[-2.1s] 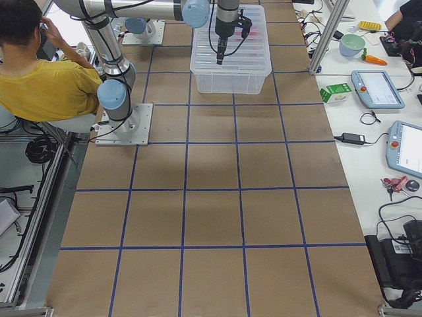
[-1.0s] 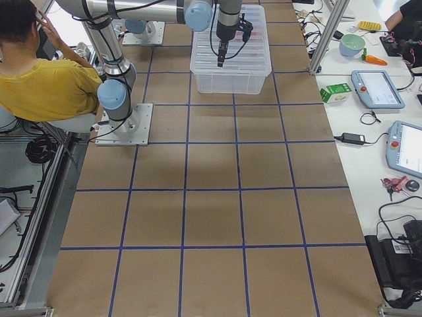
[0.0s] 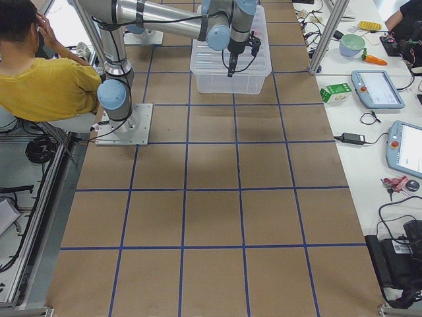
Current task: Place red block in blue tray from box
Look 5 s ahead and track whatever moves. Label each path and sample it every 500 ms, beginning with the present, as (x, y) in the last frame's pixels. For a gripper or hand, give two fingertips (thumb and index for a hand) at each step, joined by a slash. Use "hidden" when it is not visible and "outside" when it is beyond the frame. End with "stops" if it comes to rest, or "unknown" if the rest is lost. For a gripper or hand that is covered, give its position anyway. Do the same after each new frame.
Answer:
clear plastic box lid: (231, 39) (231, 39) (231, 40) (232, 42) (232, 47) (233, 51) (233, 56) (233, 60) stops
robot's right gripper: (231, 64)/(230, 76) (232, 68)/(230, 81) (233, 72)/(231, 85) (234, 76)/(232, 88) (237, 81)/(234, 94) (238, 86)/(236, 100) (239, 92)/(237, 107) (238, 97)/(237, 112) (238, 100)/(237, 115) (240, 95)/(239, 110) (235, 73)/(234, 88)

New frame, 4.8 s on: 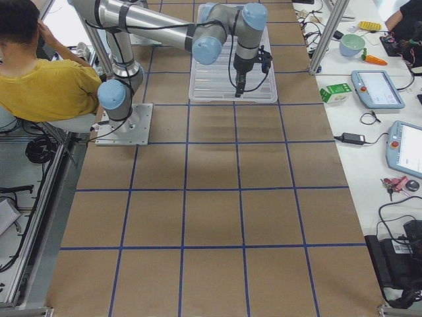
robot's left gripper: outside (224, 2)/(223, 10) (221, 16)/(220, 24) (221, 21)/(219, 29) (221, 24)/(220, 32) (219, 27)/(218, 34) (219, 29)/(219, 36) (220, 32)/(219, 40) (220, 34)/(219, 41) (219, 37)/(219, 41) (224, 31)/(224, 34)
robot's right gripper: (238, 81)/(237, 96) (231, 63)/(230, 78) (227, 59)/(227, 74) stops

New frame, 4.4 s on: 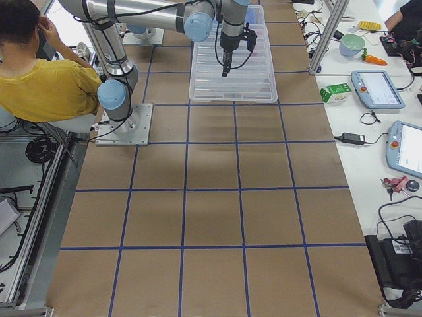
hand of person in yellow shirt: (40, 28)/(38, 18) (41, 28)/(38, 18) (41, 28)/(38, 18) (42, 27)/(38, 18) (41, 27)/(39, 19) (41, 27)/(41, 20) (41, 26)/(41, 20) (41, 25)/(41, 20) (57, 38)/(59, 32) (77, 53)/(80, 47) (95, 67)/(98, 60)
robot's left gripper: (219, 37)/(219, 41) (223, 33)/(223, 36) (227, 18)/(227, 21) (230, 1)/(231, 3) outside (231, 4)/(230, 6) (227, 13)/(227, 15) (228, 7)/(228, 12) outside outside outside
robot's right gripper: (225, 62)/(225, 76) (225, 62)/(225, 76) (225, 62)/(224, 76) (223, 63)/(223, 77) (226, 68)/(226, 82) (228, 89)/(227, 106) (231, 103)/(230, 120) (231, 104)/(230, 120) (230, 103)/(230, 119) (229, 101)/(228, 117) (228, 98)/(228, 114)

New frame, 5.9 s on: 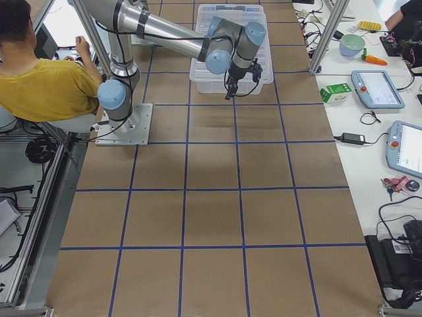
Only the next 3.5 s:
hand of person in yellow shirt: (76, 47)/(77, 37) (41, 33)/(40, 23) (37, 32)/(36, 21) (37, 32)/(36, 21) outside outside outside outside
robot's right gripper: (228, 85)/(227, 99) (227, 79)/(226, 93) (228, 76)/(225, 89) (227, 74)/(225, 87) (233, 68)/(231, 82) (232, 51)/(231, 65) (229, 48)/(228, 61) (227, 48)/(225, 61)

